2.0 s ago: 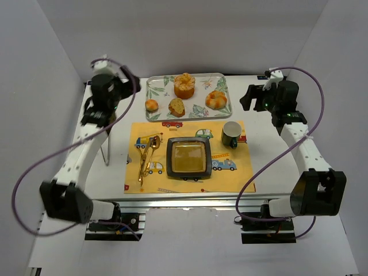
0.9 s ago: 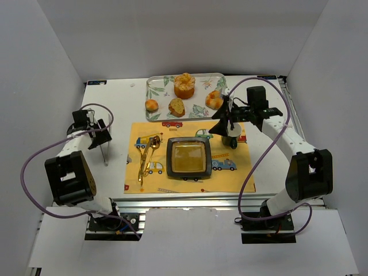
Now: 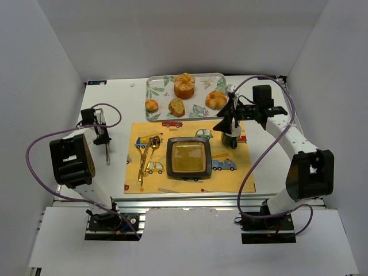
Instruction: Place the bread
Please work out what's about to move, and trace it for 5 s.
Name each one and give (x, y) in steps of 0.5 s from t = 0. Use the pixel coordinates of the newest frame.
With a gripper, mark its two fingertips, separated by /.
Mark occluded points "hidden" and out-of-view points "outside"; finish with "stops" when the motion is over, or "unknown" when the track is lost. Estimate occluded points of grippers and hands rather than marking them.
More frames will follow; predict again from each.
metal tongs: (106, 138) (136, 109) (140, 108) (141, 111) (141, 111) (145, 113) (158, 124) (167, 147) (169, 153) (168, 146) (160, 123)
small round bun: (151, 105) (151, 105) (152, 105) (152, 105) (152, 105) (158, 106) (178, 113) (189, 141) (189, 150) (186, 150) (185, 150)
robot's left gripper: (107, 142)/(108, 142) (126, 120)/(131, 118) (139, 111)/(145, 108) (138, 114)/(145, 111) (139, 115)/(146, 112) (142, 116)/(145, 114) (144, 106)/(146, 105) (166, 140)/(168, 140) (170, 157)/(172, 157) (167, 155)/(172, 154) (166, 141)/(172, 140)
robot's right gripper: (212, 128)/(216, 116) (214, 127)/(218, 115) (215, 128)/(219, 116) (215, 129)/(219, 117) (215, 128)/(219, 117) (216, 128)/(220, 116) (217, 127)/(222, 115) (220, 125)/(225, 113) stops

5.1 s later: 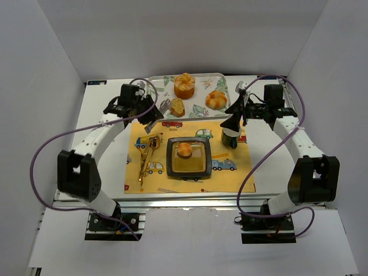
metal tongs: (158, 116) (159, 109) (161, 109) (161, 113) (163, 118) (162, 115) (173, 153) (172, 159) (173, 155) (146, 129) (151, 125)
bread slice: (177, 107) (177, 107) (177, 107) (177, 107) (176, 106) (176, 98) (194, 141) (193, 153) (196, 156) (158, 124) (172, 116)
robot's left gripper: (158, 120)/(163, 117) (159, 112)/(165, 109) (160, 114)/(166, 110) (162, 120)/(167, 118) (166, 120)/(168, 119) (164, 118)/(166, 117) (173, 160)/(175, 160) (172, 162)/(179, 163) (174, 149)/(176, 149) (150, 132)/(151, 131) (157, 127)/(158, 126)

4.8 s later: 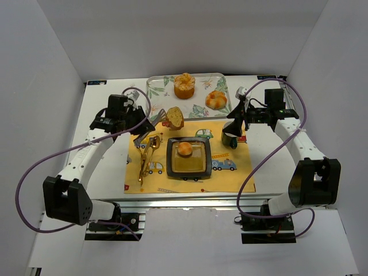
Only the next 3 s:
metal tongs: (150, 126) (159, 135) (172, 157) (170, 154) (134, 139) (115, 136) (115, 145)
bread slice: (175, 118) (179, 130) (196, 158) stops
robot's left gripper: (152, 129)/(154, 129) (171, 140)/(172, 140) (176, 161)/(177, 161) (174, 157)/(178, 157) (145, 132)/(145, 132) (116, 142)/(118, 142) (100, 140)/(116, 133)
robot's right gripper: (222, 130)/(227, 117) (222, 130)/(227, 117) (222, 129)/(227, 117) (222, 129)/(227, 117) (222, 129)/(226, 117) (222, 131)/(226, 118) (227, 122)/(239, 112)

